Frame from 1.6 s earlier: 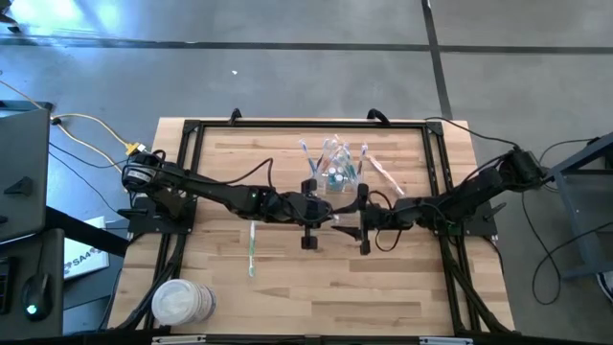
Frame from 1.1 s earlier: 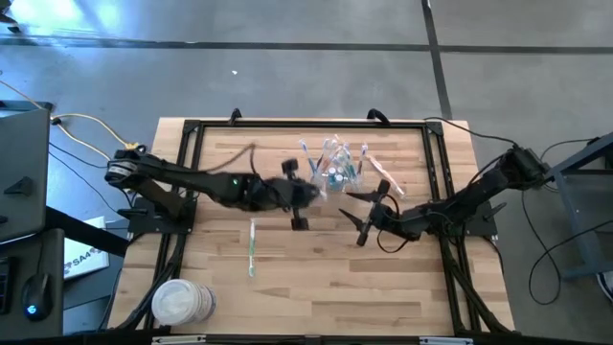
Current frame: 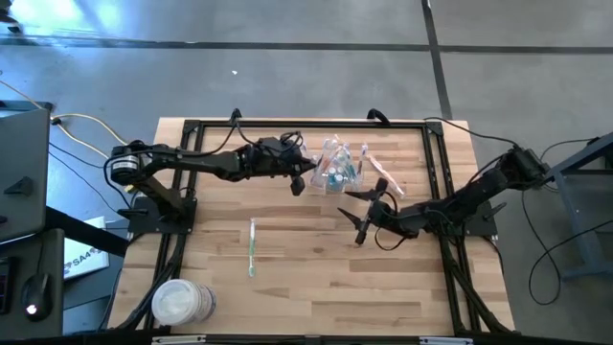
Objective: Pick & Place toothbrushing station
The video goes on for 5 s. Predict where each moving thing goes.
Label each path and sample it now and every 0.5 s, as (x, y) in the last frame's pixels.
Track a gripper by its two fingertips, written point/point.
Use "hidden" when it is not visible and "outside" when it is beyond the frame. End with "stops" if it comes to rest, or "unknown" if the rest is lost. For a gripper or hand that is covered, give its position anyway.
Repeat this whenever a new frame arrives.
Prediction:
robot's left gripper: (316, 163)/(316, 164) (316, 164)/(316, 164) (317, 166)/(318, 167) (315, 164)/(318, 168) (316, 163)/(318, 167) (319, 170)/(321, 174) (320, 171)/(321, 176) (317, 163)/(320, 170) (317, 161)/(321, 170) (316, 152)/(320, 161) (305, 154)/(308, 165)
robot's right gripper: (338, 208)/(344, 193) (337, 210)/(343, 195) (337, 211)/(342, 197) (337, 212)/(342, 197) (337, 212)/(342, 197) (337, 212)/(342, 197) (337, 212)/(342, 197) (337, 212)/(342, 197) (337, 212)/(342, 198) (337, 212)/(342, 197) (350, 197)/(359, 184)

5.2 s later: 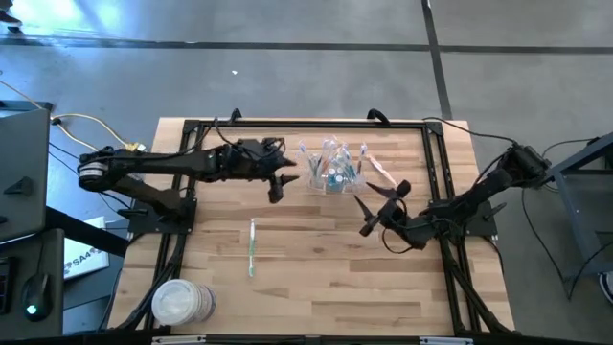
green and white toothbrush: (252, 247) (252, 247) (252, 247) (252, 247) (252, 247) (256, 250) (262, 252) (263, 253) (261, 253) (258, 246) (262, 233)
robot's left gripper: (298, 163)/(300, 175) (273, 200)/(275, 212) (263, 219)/(267, 228) (247, 229)/(254, 237) (240, 228)/(249, 235) (245, 235)/(253, 243) (248, 229)/(255, 238) (261, 240)/(267, 249) (265, 235)/(270, 245) (263, 237)/(265, 242) (270, 232)/(270, 233)
robot's right gripper: (355, 195)/(366, 184) (356, 199)/(366, 187) (354, 202)/(364, 189) (352, 207)/(360, 194) (349, 207)/(357, 193) (346, 207)/(353, 194) stops

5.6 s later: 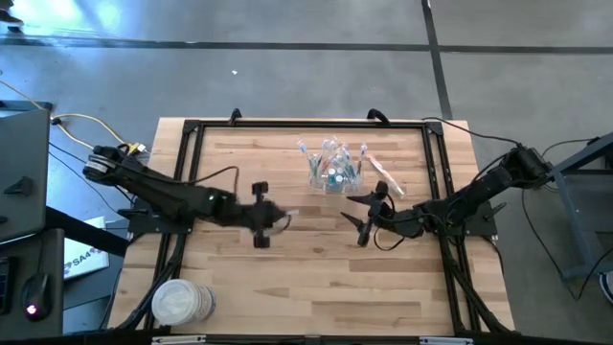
green and white toothbrush: (274, 217) (291, 241) (304, 241) (317, 241) (329, 241) (332, 237) (334, 236) (334, 237) (333, 233) (335, 218) (347, 196)
robot's left gripper: (283, 213)/(283, 215) (297, 247)/(296, 248) (314, 272)/(313, 271) (325, 262)/(325, 261) (333, 254)/(332, 253) (336, 250)/(335, 249) (337, 250)/(336, 249) (335, 249)/(334, 248) (337, 250)/(333, 248) (336, 254)/(330, 254) (305, 215)/(304, 228)
robot's right gripper: (342, 211)/(347, 197) (335, 228)/(335, 216) (337, 232)/(334, 220) (338, 233)/(334, 220) (337, 230)/(334, 216) (335, 231)/(332, 218) (332, 226)/(330, 215) (332, 224)/(332, 223) (332, 225)/(332, 224) (331, 215)/(331, 215) (346, 192)/(346, 191)

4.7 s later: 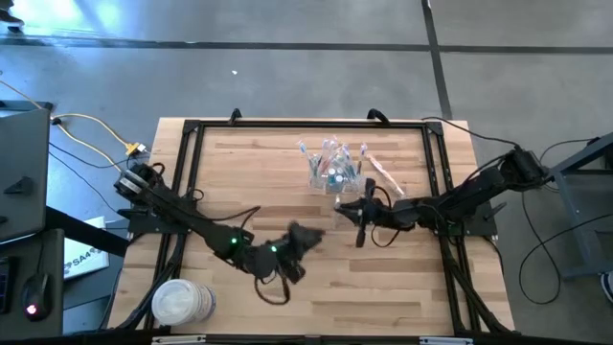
green and white toothbrush: (337, 211) (354, 187) (353, 181) (352, 176) (351, 172) (349, 173) (346, 177) (344, 181) stops
robot's left gripper: (327, 233)/(323, 239) (297, 213)/(295, 228) (295, 202)/(294, 216) (300, 209)/(298, 223) (305, 217)/(301, 231) stops
robot's right gripper: (333, 209)/(334, 208) (353, 184)/(354, 184) (350, 165)/(351, 165) (353, 166)/(353, 166) (349, 167)/(350, 167) (348, 171)/(348, 171) (347, 173)/(350, 171) (343, 177)/(350, 171) (345, 180)/(351, 174) (352, 189)/(357, 182) (375, 208)/(380, 201)

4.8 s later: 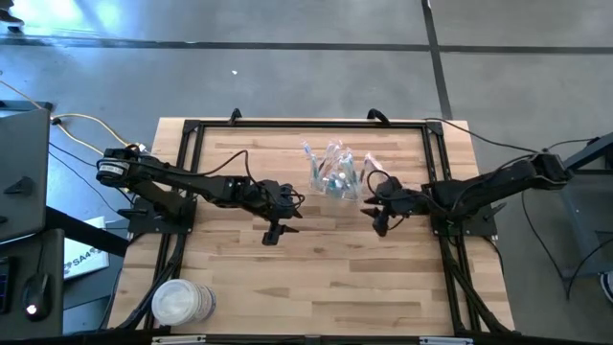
pink and white toothbrush: (386, 176) (386, 176) (386, 176) (386, 176) (384, 177) (385, 172) (388, 162) (382, 160) (360, 184) (335, 213) (316, 238)
robot's left gripper: (302, 218)/(299, 232) (303, 218)/(299, 231) (300, 217)/(297, 230) (300, 216)/(297, 230) (300, 216)/(297, 230) (300, 217)/(297, 230) (300, 217)/(297, 230) (300, 217)/(297, 231) (299, 224)/(296, 236) (301, 230)/(297, 243) (290, 230)/(282, 242)
robot's right gripper: (360, 208)/(363, 200) (381, 193)/(387, 188) (391, 183)/(399, 179) (391, 186)/(398, 182) (390, 189)/(395, 186) (396, 183)/(397, 182) (396, 172)/(396, 172) (384, 164)/(384, 164) (378, 184)/(378, 184) (352, 203)/(352, 202) (330, 229)/(330, 229)

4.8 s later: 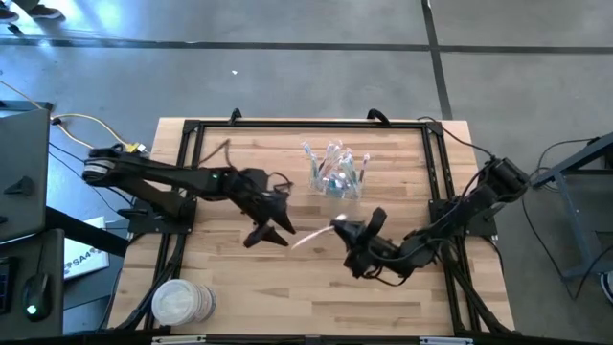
pink and white toothbrush: (318, 233) (311, 248) (307, 249) (304, 238) (303, 224) (303, 216) (304, 215) (305, 216) (305, 214) (298, 204) (298, 186)
robot's left gripper: (295, 235)/(289, 246) (286, 228)/(279, 238) (289, 224)/(286, 230) (290, 225)/(288, 230) (294, 227)/(293, 232) (298, 229)/(297, 235) (299, 230)/(298, 233) (299, 232)/(299, 232) (298, 231)/(298, 231) (294, 219)/(293, 219) (299, 194)/(299, 195)
robot's right gripper: (333, 222)/(333, 222) (325, 235)/(325, 235) (321, 235)/(321, 235) (316, 227)/(316, 227) (312, 211)/(312, 211) (313, 204)/(313, 204) (314, 204)/(314, 204) (315, 205)/(315, 202) (327, 209)/(333, 198) (342, 211)/(349, 200) (371, 193)/(381, 179)

